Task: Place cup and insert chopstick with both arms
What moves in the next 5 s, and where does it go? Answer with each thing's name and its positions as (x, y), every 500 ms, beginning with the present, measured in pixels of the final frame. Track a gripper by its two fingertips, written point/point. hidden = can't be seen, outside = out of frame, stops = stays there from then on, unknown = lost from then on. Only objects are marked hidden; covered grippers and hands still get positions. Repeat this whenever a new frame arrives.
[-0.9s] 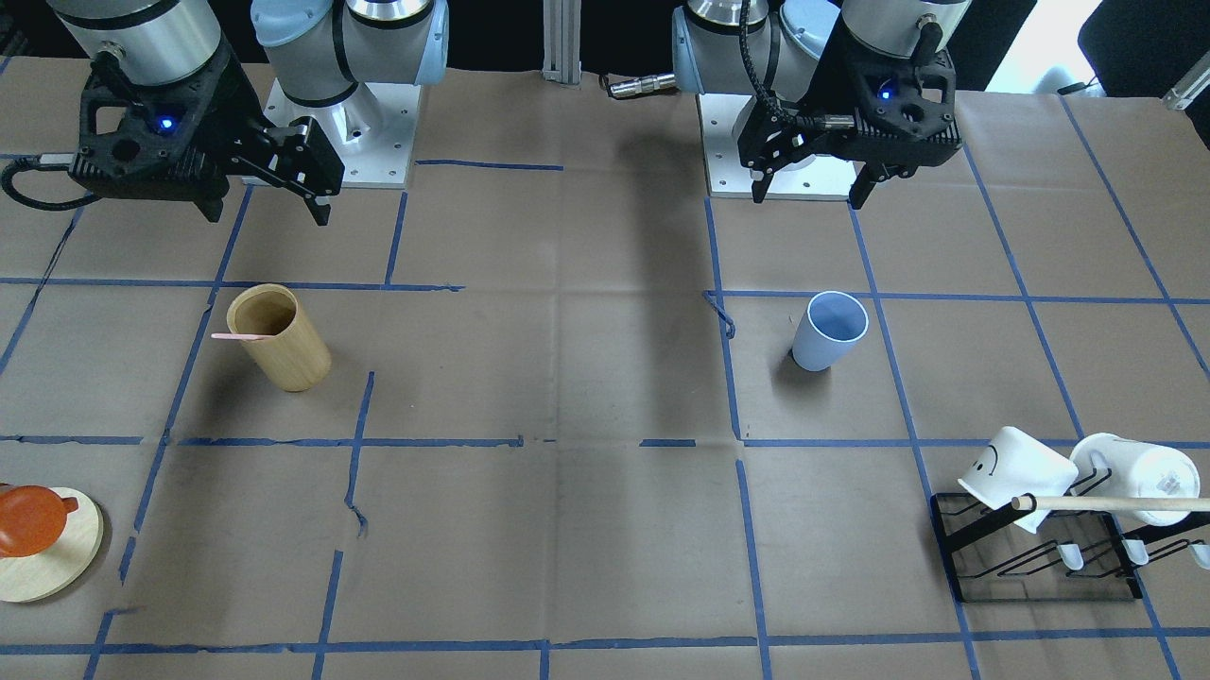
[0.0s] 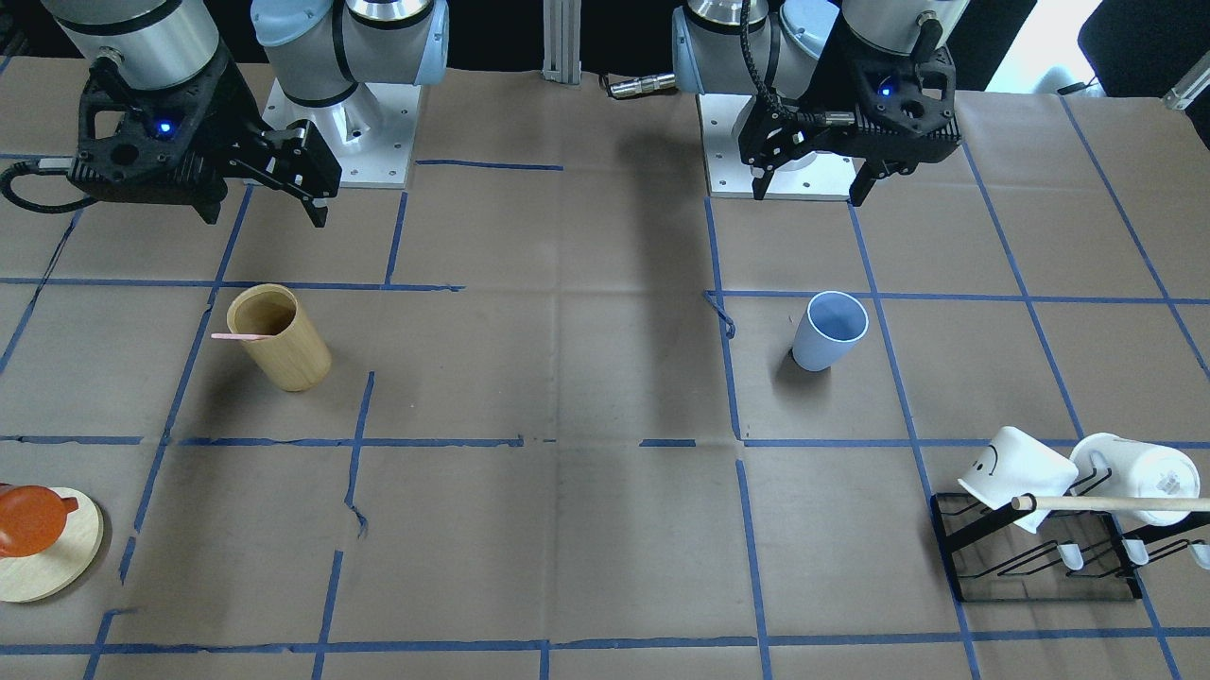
light blue cup: (828, 331) (828, 331) (828, 331) (828, 331) (828, 331) (825, 334) (819, 341) (771, 354) (666, 374) (589, 384) (553, 392)
pink chopstick: (253, 338) (253, 338) (253, 338) (253, 338) (253, 338) (253, 338) (253, 338) (246, 336) (232, 325) (231, 303) (250, 293)
robot's left gripper: (848, 201)/(759, 195) (847, 200)/(759, 194) (862, 224)/(779, 217) (868, 279)/(794, 278) (848, 300)/(785, 302) (821, 313)/(790, 313) (807, 319)/(800, 320) (760, 332)/(756, 332) (615, 358)/(612, 359) (533, 376)/(529, 377) (533, 371)/(512, 378)
robot's right gripper: (318, 221)/(219, 217) (243, 233)/(141, 231) (187, 291)/(89, 287) (233, 323)/(147, 320) (253, 328)/(173, 327) (244, 340)/(178, 338) (233, 343)/(211, 343) (214, 343)/(207, 343) (162, 322)/(155, 321) (148, 290)/(140, 290) (206, 298)/(198, 298)

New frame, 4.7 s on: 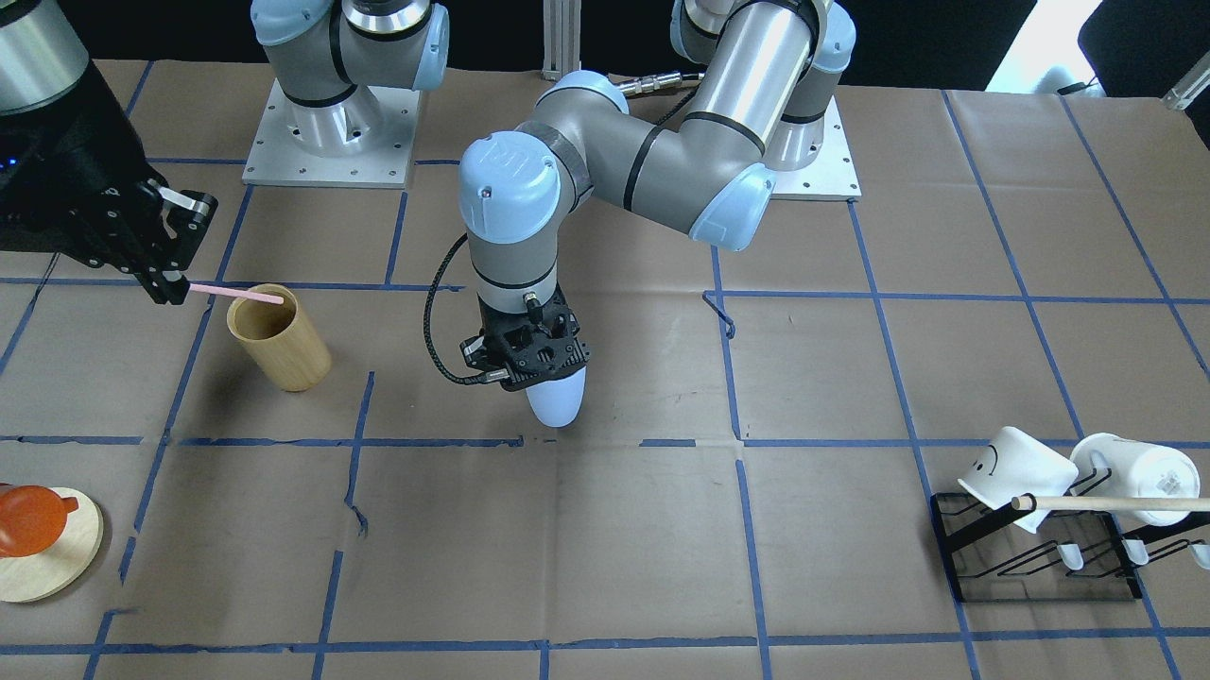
pink chopstick: (231, 293) (264, 294) (307, 308) (376, 362) (435, 408) hidden hidden hidden hidden hidden hidden
robot's left gripper: (527, 374)/(523, 376) (545, 369)/(503, 381) (571, 353)/(495, 369) (700, 269)/(613, 280) (797, 219)/(706, 220) (834, 218)/(741, 216) (844, 214)/(751, 213) (844, 213)/(751, 213) (844, 213)/(752, 212) (845, 212)/(752, 210) (855, 212)/(762, 206)
robot's right gripper: (177, 295)/(169, 295) (227, 297)/(220, 296) (253, 313)/(245, 313) (294, 365)/(286, 364) (445, 432)/(437, 431) (521, 440)/(514, 439) (530, 429)/(523, 428) (524, 422)/(518, 421) (526, 426)/(519, 425) (535, 424)/(481, 415) (442, 367)/(342, 350)

